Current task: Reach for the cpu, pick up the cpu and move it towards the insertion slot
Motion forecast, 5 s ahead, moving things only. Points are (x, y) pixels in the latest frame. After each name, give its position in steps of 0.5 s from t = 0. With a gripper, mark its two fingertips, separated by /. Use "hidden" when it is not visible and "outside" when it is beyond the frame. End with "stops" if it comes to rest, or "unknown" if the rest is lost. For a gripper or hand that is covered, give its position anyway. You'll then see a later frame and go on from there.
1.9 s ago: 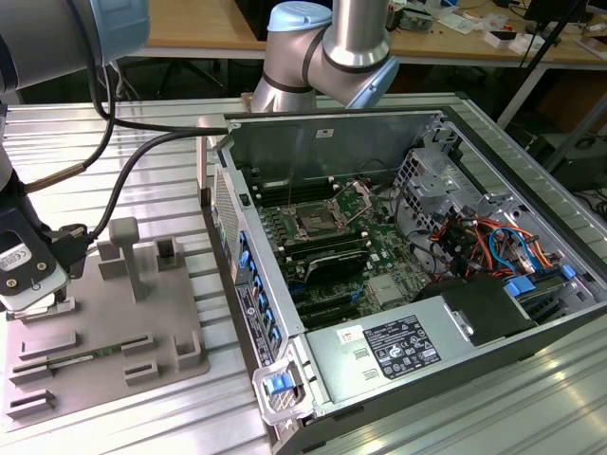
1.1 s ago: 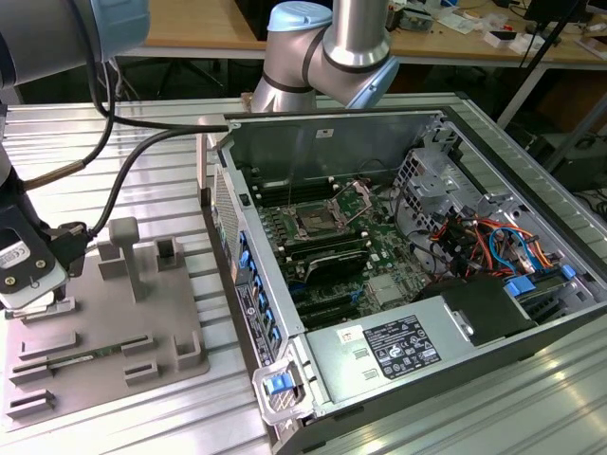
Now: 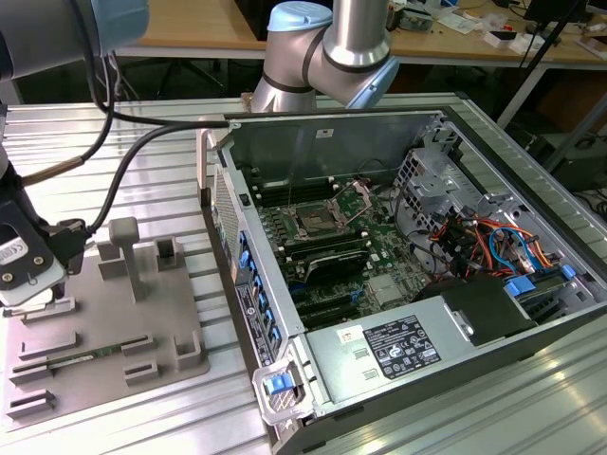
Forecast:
silver square CPU: (29, 296) (29, 294) (28, 293) (27, 292) (27, 291) (26, 290) (26, 289) (25, 288) (24, 285) stops
gripper: (59, 292)/(10, 300) (58, 291)/(9, 299) (58, 290)/(8, 298) (57, 289)/(7, 297) (56, 287)/(6, 296) (56, 287)/(6, 296) (55, 286)/(5, 295) (55, 285)/(4, 293) stops

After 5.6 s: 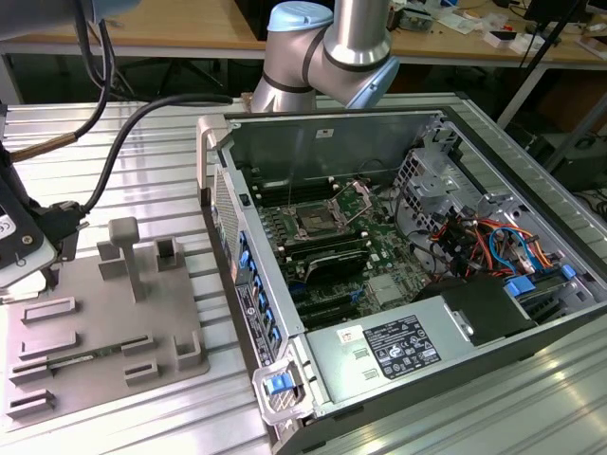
silver square CPU: (23, 282) (22, 281) (21, 279) (21, 277) (20, 275) (20, 274) (19, 273) (19, 271) stops
gripper: (52, 281)/(1, 289) (52, 279)/outside (51, 278)/outside (50, 276)/outside (50, 275)/outside (49, 273)/outside (49, 273)/outside (49, 272)/outside stops

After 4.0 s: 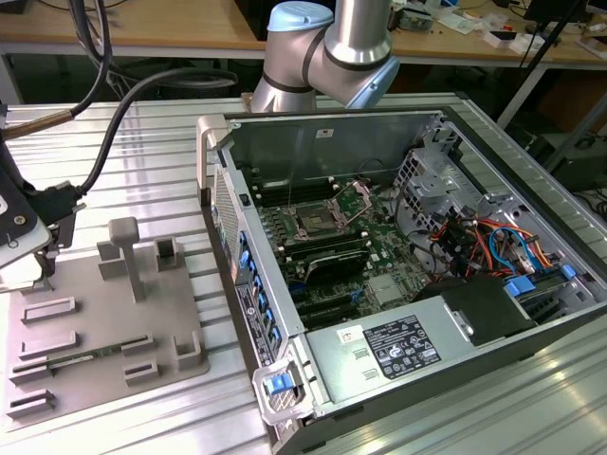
silver square CPU: (19, 270) (19, 269) (19, 268) (19, 266) (19, 265) (19, 264) (19, 262) (19, 261) (19, 259) stops
gripper: (49, 270)/outside (48, 269)/outside (49, 268)/outside (49, 267)/outside (49, 266)/outside (48, 264)/outside (48, 264)/outside (48, 262)/outside (48, 260)/outside stops

